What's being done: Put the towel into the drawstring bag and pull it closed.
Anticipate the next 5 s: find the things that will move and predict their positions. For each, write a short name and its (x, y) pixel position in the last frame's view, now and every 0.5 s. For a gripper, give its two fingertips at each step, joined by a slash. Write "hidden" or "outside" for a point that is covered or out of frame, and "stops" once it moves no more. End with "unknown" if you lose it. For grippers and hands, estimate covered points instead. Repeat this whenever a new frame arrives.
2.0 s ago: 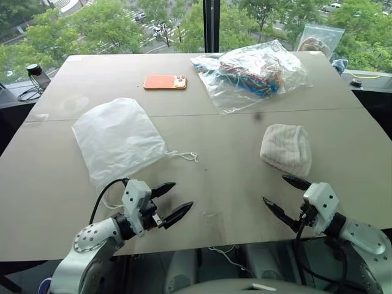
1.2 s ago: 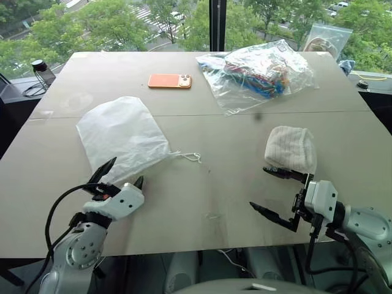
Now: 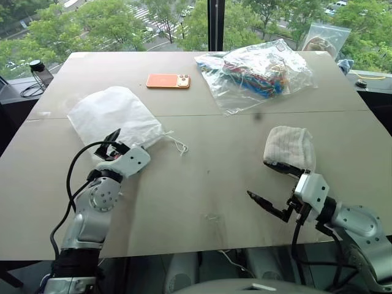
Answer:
white drawstring bag: (114, 124) (137, 123) (175, 123) (186, 121) (201, 116) (205, 110) (203, 105) (197, 94) (189, 68) (190, 67) (188, 64)
folded cream towel: (288, 149) (288, 150) (285, 150) (266, 149) (228, 150) (225, 149) (226, 143) (223, 135) (220, 127) (225, 118) (224, 113)
left gripper: (121, 129)/(138, 146) (155, 129)/(157, 131) (192, 122)/(194, 124) (205, 117)/(207, 119) (218, 116)/(220, 118) (219, 117)/(221, 119) (217, 117)/(218, 119) (216, 125)/(218, 128) (236, 120)/(237, 122) (236, 127)/(237, 129) (239, 127)/(240, 130)
right gripper: (263, 162)/(247, 190) (277, 156)/(264, 173) (290, 148)/(286, 150) (267, 150)/(264, 152) (231, 153)/(229, 155) (228, 150)/(226, 152) (230, 141)/(229, 143) (223, 130)/(220, 132) (220, 130)/(217, 133) (226, 120)/(224, 122) (228, 113)/(226, 115)

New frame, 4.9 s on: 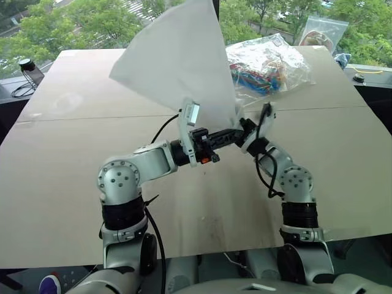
white drawstring bag: (184, 65) (196, 63) (192, 78) (192, 96) (202, 117) (217, 130) (228, 131) (232, 133) (233, 133) (234, 130) (235, 130)
folded cream towel: (221, 115) (232, 110) (228, 110) (224, 117) (223, 127) (225, 136) (232, 134) (234, 138) (234, 138) (235, 136) (235, 135)
left gripper: (243, 130)/(243, 133) (229, 119)/(230, 121) (241, 123)/(242, 125) (244, 128)/(245, 130) (241, 138)/(242, 140) (238, 136)/(238, 138) (250, 124)/(251, 126) (240, 116)/(241, 117) (239, 114)/(239, 116) (243, 114)/(243, 116) (243, 112)/(244, 114)
right gripper: (225, 116)/(223, 118) (237, 107)/(234, 108) (235, 106)/(232, 108) (230, 114)/(227, 116) (226, 129)/(224, 131) (222, 139)/(217, 147) (225, 138)/(214, 158) (251, 143)/(235, 168) (279, 139)/(256, 157) (296, 130)/(270, 144) (303, 140)/(278, 154)

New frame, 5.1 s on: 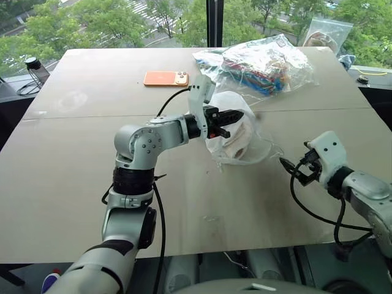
white drawstring bag: (235, 130) (235, 130) (234, 125) (234, 118) (236, 124) (235, 126) (234, 127) (234, 127) (234, 127) (235, 124) (236, 120)
folded cream towel: (235, 135) (235, 135) (235, 130) (234, 122) (237, 130) (237, 132) (235, 133) (235, 133) (235, 133) (237, 131) (239, 127)
left gripper: (243, 112)/(244, 114) (243, 113)/(244, 114) (240, 110)/(241, 111) (230, 106)/(232, 109) (216, 134)/(226, 144) (220, 145)/(225, 152) (217, 144)/(220, 152) (210, 142)/(218, 156) (206, 143)/(216, 159) (206, 138)/(217, 153) (208, 129)/(220, 143)
right gripper: (304, 143)/(279, 157) (288, 138)/(275, 144) (294, 115)/(290, 115) (296, 96)/(293, 97) (281, 112)/(277, 114) stops

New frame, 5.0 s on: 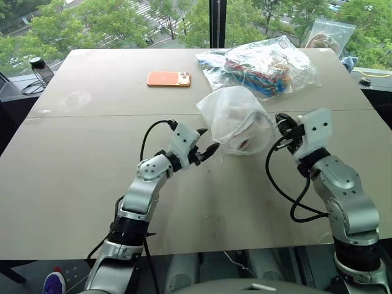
white drawstring bag: (236, 120) (235, 120) (235, 120) (235, 120) (235, 120) (236, 121) (236, 121) (243, 122) (257, 85) (263, 52) (261, 77)
folded cream towel: (239, 127) (238, 127) (238, 127) (238, 127) (239, 127) (240, 128) (241, 128) (246, 127) (248, 105) (248, 94) (250, 107)
left gripper: (208, 129)/(220, 143) (205, 132)/(215, 147) (205, 142)/(213, 156) (206, 151)/(211, 167) (211, 156)/(214, 173) (216, 161)/(216, 178) (224, 164)/(223, 182) (227, 127)/(228, 129) (183, 50)/(184, 51) (130, 0)/(133, 0) (154, 48)/(156, 50)
right gripper: (280, 113)/(276, 115) (280, 113)/(276, 115) (279, 114)/(276, 115) (279, 114)/(276, 115) (282, 115)/(278, 116) (285, 116)/(281, 118) (287, 117)/(283, 119) (310, 99)/(306, 100) outside outside outside

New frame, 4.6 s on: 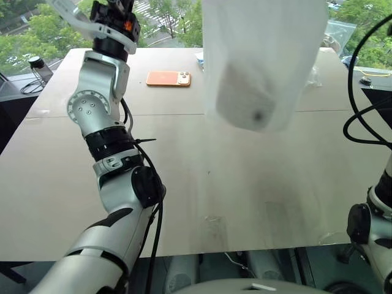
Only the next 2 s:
white drawstring bag: (260, 52) (261, 83) (257, 121) (236, 171) (235, 171)
folded cream towel: (246, 95) (251, 111) (251, 133) (234, 173) (234, 174)
left gripper: (130, 0)/(132, 0) (160, 61)/(162, 62) (184, 114)/(188, 119) (179, 138)/(197, 152) (156, 155)/(175, 169)
right gripper: outside outside (297, 126)/(289, 132) (286, 150)/(266, 165) (305, 166)/(283, 184)

